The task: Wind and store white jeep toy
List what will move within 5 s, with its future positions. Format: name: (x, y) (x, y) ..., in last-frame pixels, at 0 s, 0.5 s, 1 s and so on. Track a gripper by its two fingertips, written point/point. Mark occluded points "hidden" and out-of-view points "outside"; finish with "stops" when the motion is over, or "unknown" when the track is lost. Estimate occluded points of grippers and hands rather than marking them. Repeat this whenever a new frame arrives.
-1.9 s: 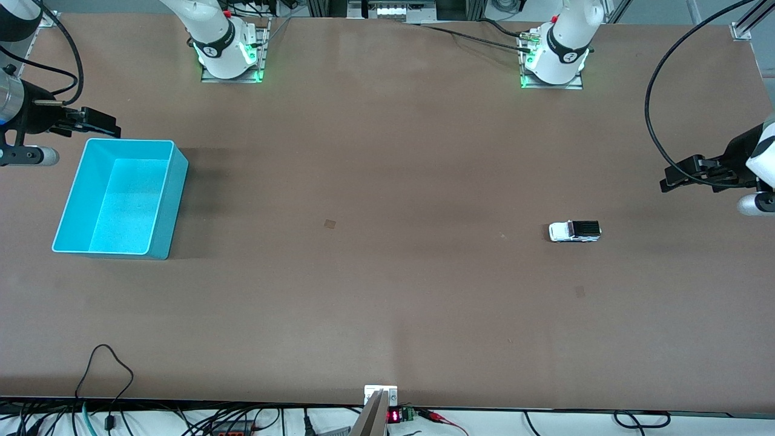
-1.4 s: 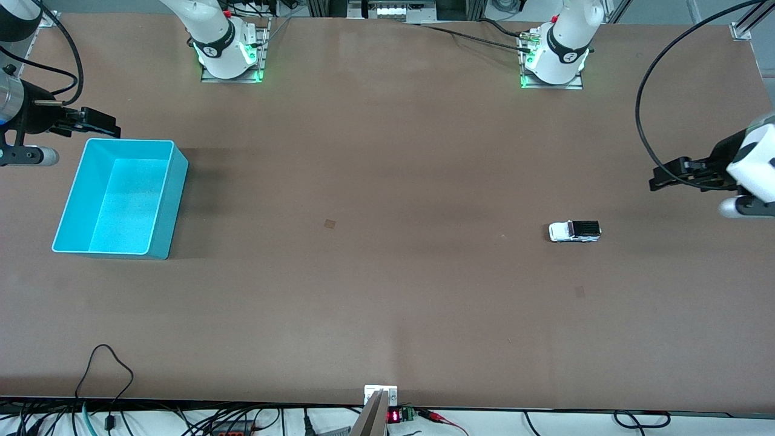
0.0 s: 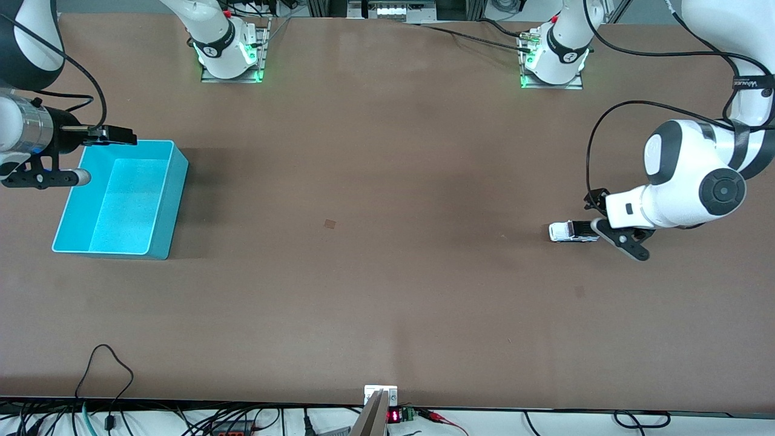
robot's left gripper: (588, 207)/(618, 227) (586, 207)/(597, 238) (582, 206)/(588, 237) (582, 211)/(586, 242) (579, 209)/(582, 240) (580, 212)/(583, 243) (581, 213)/(584, 242) (581, 220)/(582, 237) stops

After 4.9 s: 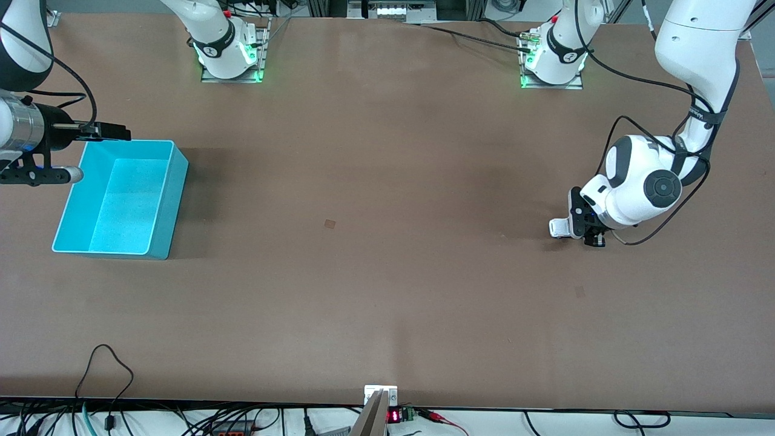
white toy jeep with black roof: (574, 228) (574, 228) (576, 228) (581, 228) (595, 227) (606, 225) (620, 225) (625, 224) (618, 224) (612, 224) (563, 224)
robot's left gripper: (580, 219)/(581, 235) (580, 219)/(581, 235) (581, 219)/(582, 235) (586, 218)/(588, 235) (599, 218)/(601, 234) (612, 217)/(614, 234) (626, 217)/(628, 233) (640, 216)/(642, 232) (641, 214)/(643, 233) (632, 210)/(634, 240) (637, 209)/(638, 239)

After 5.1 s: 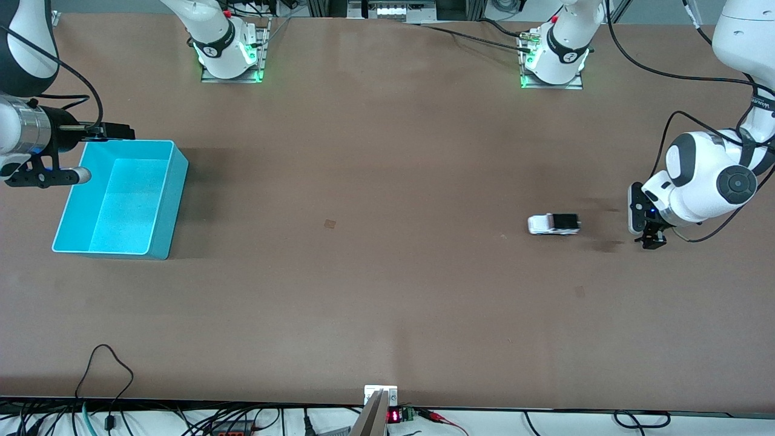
white toy jeep with black roof: (553, 224) (487, 224) (416, 224) (345, 223) (294, 223) (258, 223) (236, 223) stops
robot's left gripper: (637, 209)/(639, 239) (636, 210)/(637, 241) (626, 212)/(626, 244) (599, 217)/(604, 251) (585, 221)/(605, 255) (580, 226)/(613, 251) (599, 233)/(639, 244) (642, 211)/(686, 213) (657, 193)/(702, 193) (664, 191)/(710, 191) (666, 193)/(712, 191)
robot's right gripper: (91, 136)/(131, 134) (91, 136)/(131, 134) (91, 136)/(131, 134) (91, 136)/(131, 134) (91, 136)/(131, 134) (91, 136)/(131, 134) (96, 140)/(135, 136) (106, 160)/(141, 142) (127, 174)/(155, 146) (162, 190)/(180, 158) (190, 203)/(205, 171)

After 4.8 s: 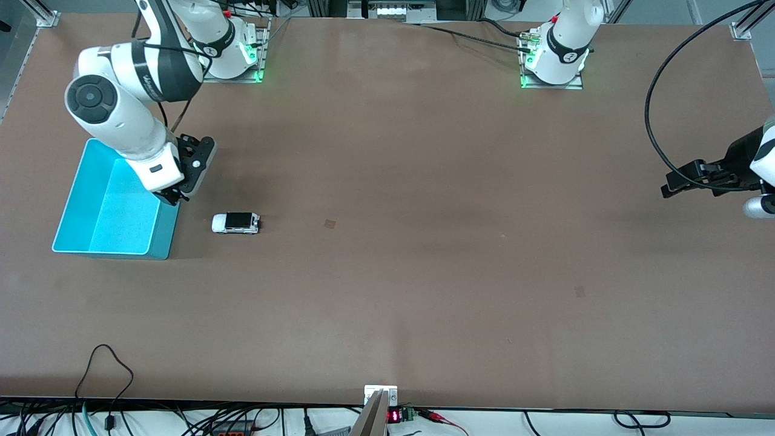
white toy jeep with black roof: (236, 223) (236, 223) (236, 223) (236, 223) (236, 223) (234, 222) (229, 221) (193, 211) (143, 201) (124, 192) (126, 193)
robot's right gripper: (183, 197)/(199, 165) (201, 214)/(212, 183) (219, 226)/(227, 196) (229, 231)/(235, 202) (235, 232)/(240, 204) (238, 230)/(241, 213) (231, 230)/(236, 214) (188, 216)/(201, 201) (130, 206)/(150, 200) (114, 188)/(134, 189) (115, 187)/(134, 190)

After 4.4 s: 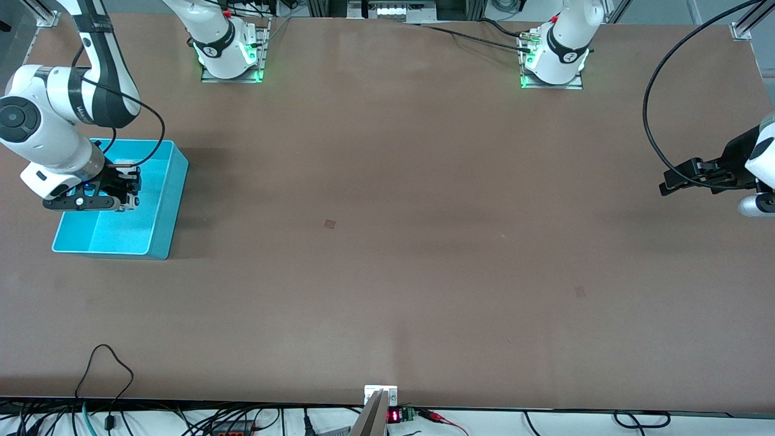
white toy jeep with black roof: (124, 191) (126, 193) (128, 194) (131, 196) (137, 198) stops
robot's right gripper: (113, 191)/(134, 191) (115, 185)/(134, 189) (121, 196)/(139, 199) (123, 200)/(141, 201) (128, 202)/(146, 203) (131, 203)/(148, 204) (129, 203)/(150, 204) (120, 203)/(152, 205) (102, 194)/(137, 196) (83, 170)/(122, 174) (48, 162)/(93, 164)

